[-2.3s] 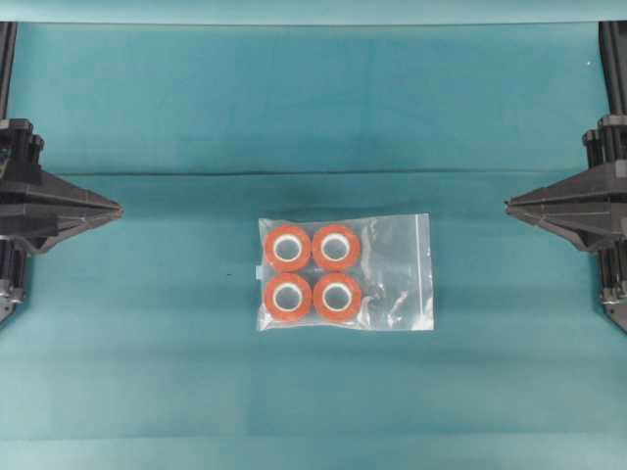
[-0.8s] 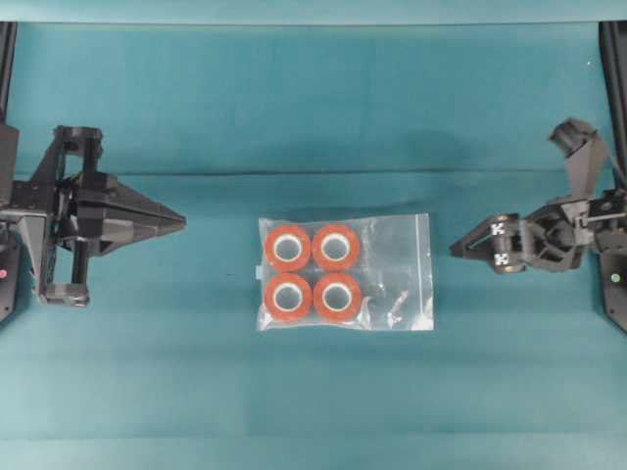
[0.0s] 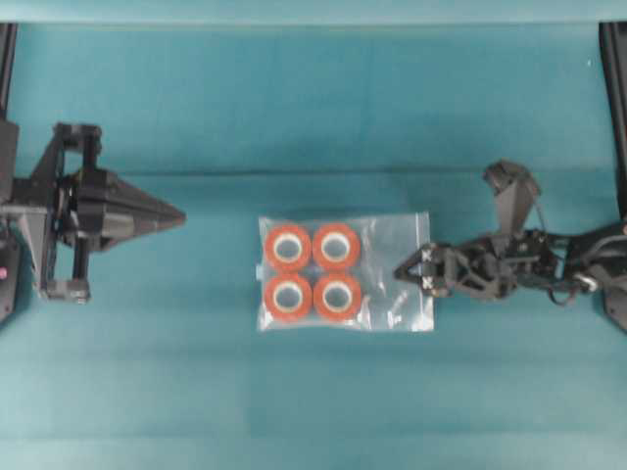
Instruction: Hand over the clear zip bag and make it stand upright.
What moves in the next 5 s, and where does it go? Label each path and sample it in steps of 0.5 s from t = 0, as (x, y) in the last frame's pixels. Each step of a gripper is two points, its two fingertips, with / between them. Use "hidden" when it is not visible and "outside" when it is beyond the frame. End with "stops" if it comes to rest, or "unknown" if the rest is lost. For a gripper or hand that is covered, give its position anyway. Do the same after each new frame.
clear zip bag with orange tape rolls: (345, 273) (341, 272) (339, 271) (340, 270) (343, 269) (348, 266) (358, 259) (370, 248) (356, 256) (349, 258) (348, 245)
left gripper: (185, 215)/(185, 219) (185, 215)/(185, 219) (185, 214)/(185, 218) (184, 217)/(184, 221) (184, 220)/(184, 224) (182, 222)/(182, 226) (177, 221)/(177, 224) (177, 221)/(177, 225) (177, 221)/(177, 225) (173, 219)/(173, 223) (172, 217)/(172, 221)
right gripper: (394, 271)/(395, 275) (375, 271)/(376, 276) (374, 266)/(375, 271) (384, 262)/(384, 267) (385, 258)/(386, 263) (382, 253)/(383, 258) (374, 241)/(376, 245) (366, 234)/(369, 238) (357, 236)/(359, 240) (352, 233)/(353, 237) (348, 223)/(349, 226)

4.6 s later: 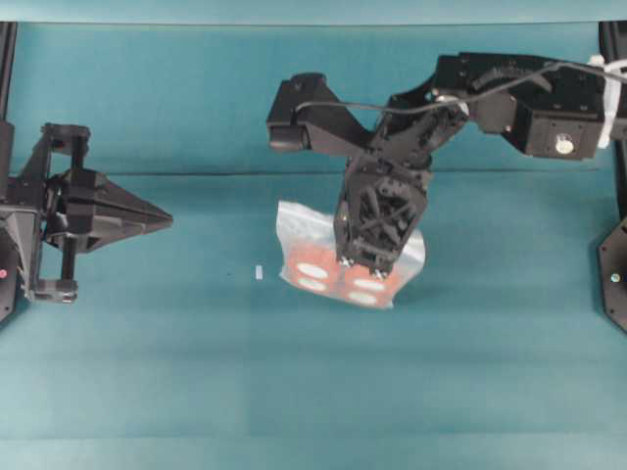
clear zip bag with orange tape rolls: (349, 258) (348, 242) (335, 238) (331, 242) (331, 246) (330, 248) stops
left gripper: (172, 218)/(172, 222) (172, 216)/(172, 220) (173, 216)/(173, 220) (173, 212)/(173, 216) (177, 212)/(177, 216) (185, 213)/(185, 217) (196, 217)/(196, 221) (210, 224)/(210, 228) (222, 226)/(222, 240) (231, 222)/(235, 274) (271, 233)/(277, 287)
right gripper: (351, 231)/(352, 235) (348, 220)/(349, 224) (340, 217)/(341, 221) (337, 223)/(338, 227) (337, 228)/(337, 232) (336, 231)/(336, 234) (336, 232)/(336, 236) stops

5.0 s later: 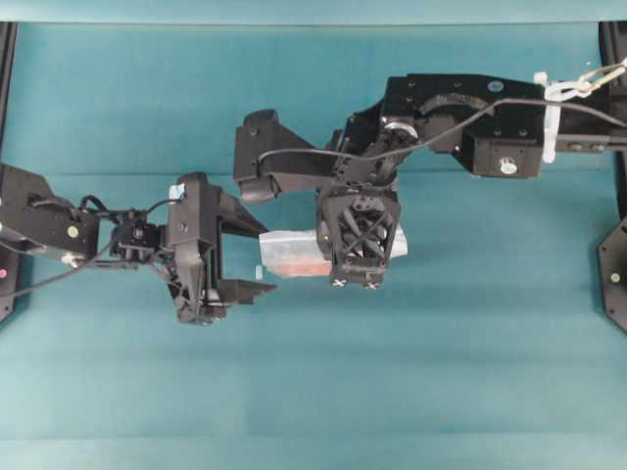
left gripper: (271, 233)/(277, 287) (286, 231)/(292, 290) (304, 226)/(312, 284) (312, 242)/(316, 273) (317, 252)/(319, 267) stops
right gripper: (337, 237)/(337, 241) (334, 226)/(334, 230) (334, 226)/(334, 230) (335, 226)/(335, 229) (336, 224)/(336, 231) (334, 211)/(329, 241) (330, 200)/(321, 247) (350, 194)/(345, 242) (378, 182)/(376, 231) (407, 170)/(405, 220) (420, 185)/(418, 235)

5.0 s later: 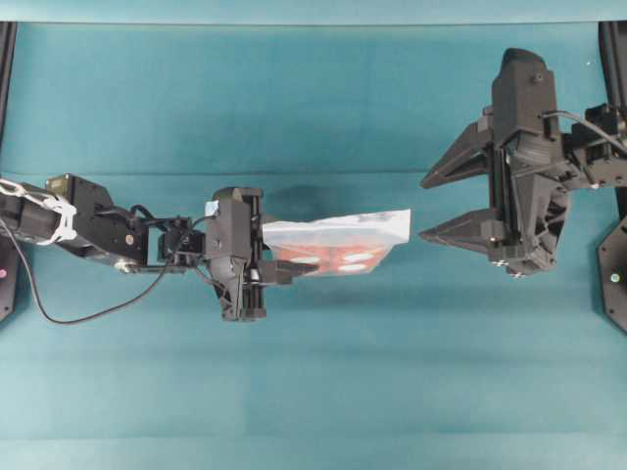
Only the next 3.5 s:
right gripper: (420, 185)/(418, 235) (423, 187)/(421, 236) (425, 188)/(424, 238) (426, 195)/(426, 245) (427, 198)/(427, 248) stops

